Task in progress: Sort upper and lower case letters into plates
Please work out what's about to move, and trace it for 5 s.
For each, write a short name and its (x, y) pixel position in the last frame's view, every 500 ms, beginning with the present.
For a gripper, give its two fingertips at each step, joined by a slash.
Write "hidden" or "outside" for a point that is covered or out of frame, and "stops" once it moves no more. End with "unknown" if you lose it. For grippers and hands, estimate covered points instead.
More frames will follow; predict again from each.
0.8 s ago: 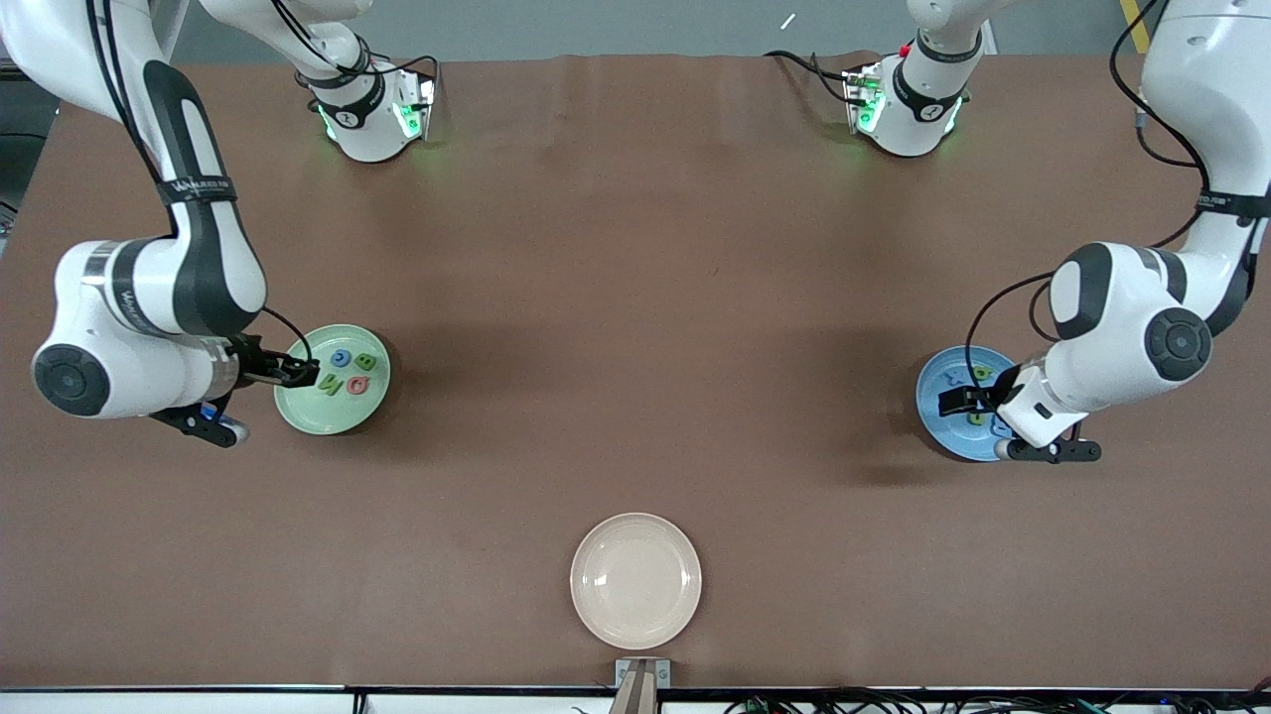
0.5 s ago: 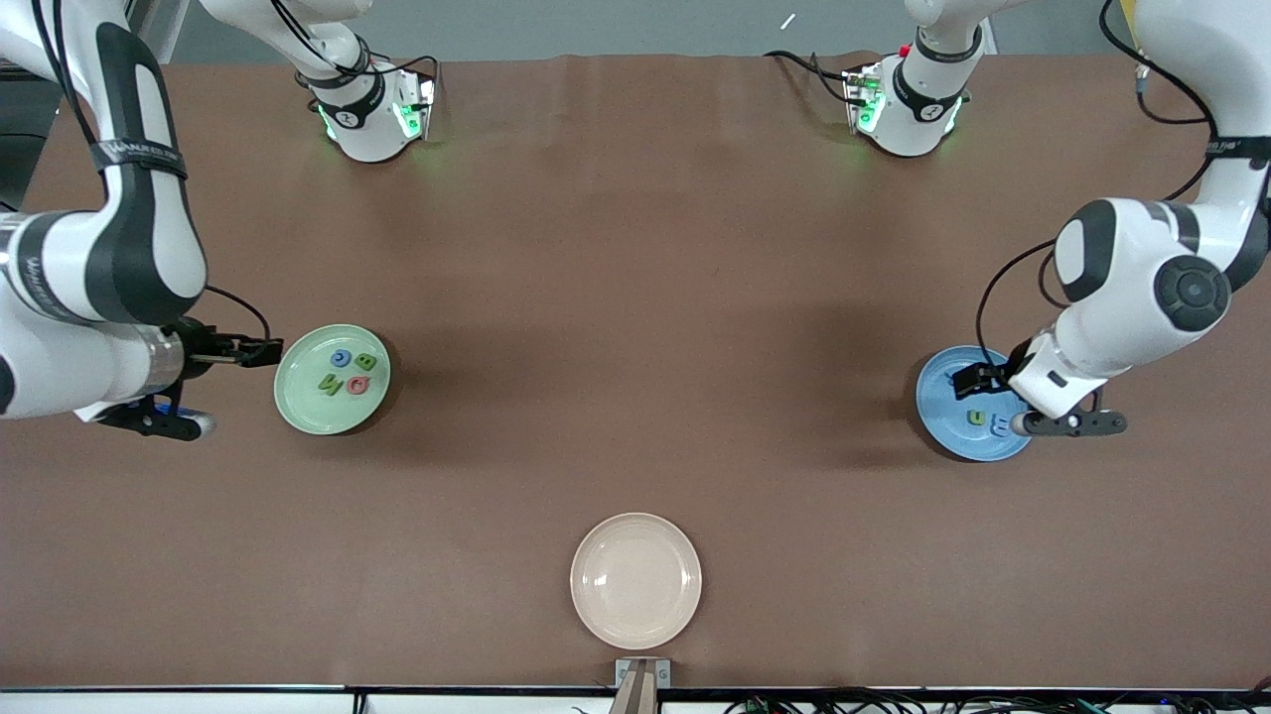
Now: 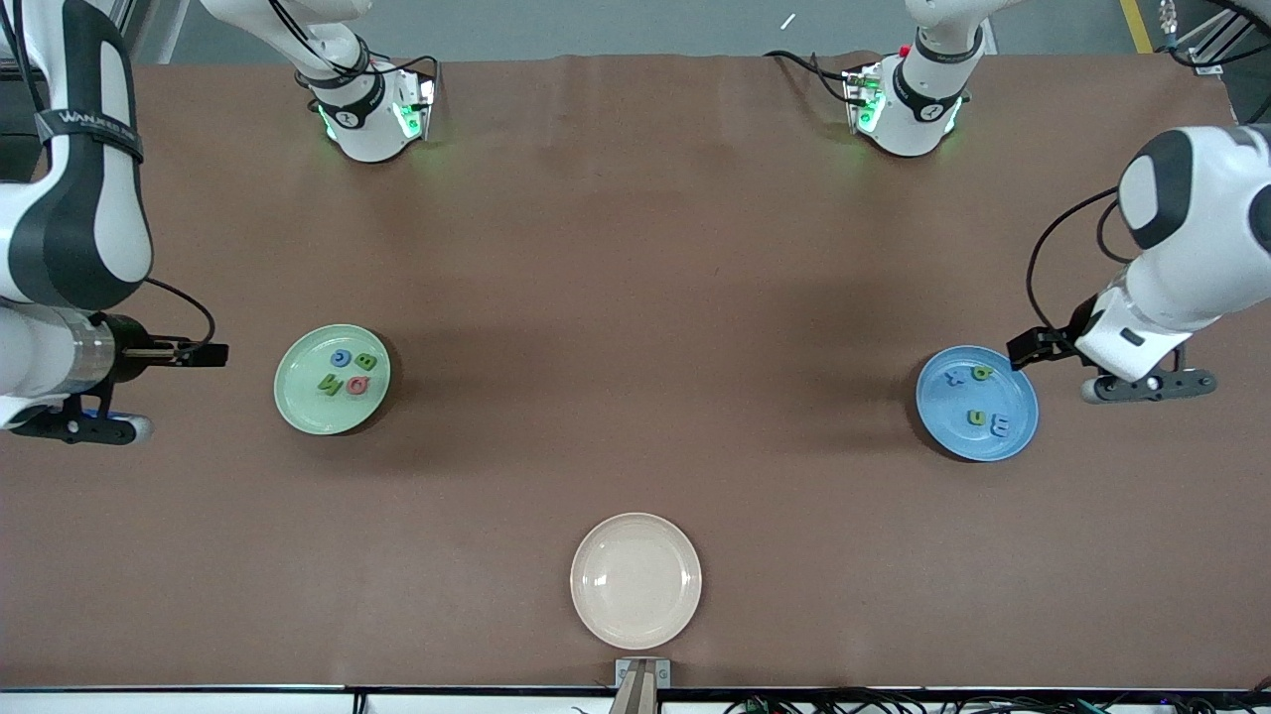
robot's left gripper: (1015, 366)/(1079, 361) (1091, 345)/(1163, 335) (1130, 320)/(1201, 312) (1131, 307)/(1205, 302) (1143, 303)/(1219, 298) (1148, 303)/(1225, 298) (1151, 291)/(1232, 288) (1172, 266)/(1259, 263) (1161, 268)/(1249, 266) stops
robot's right gripper: (155, 345)/(225, 352) (109, 355)/(182, 356) (85, 362)/(154, 362) (45, 358)/(109, 356) (75, 352)/(152, 344) (57, 319)/(135, 311) (42, 281)/(121, 273) (21, 227)/(103, 217) (28, 217)/(110, 207) stops

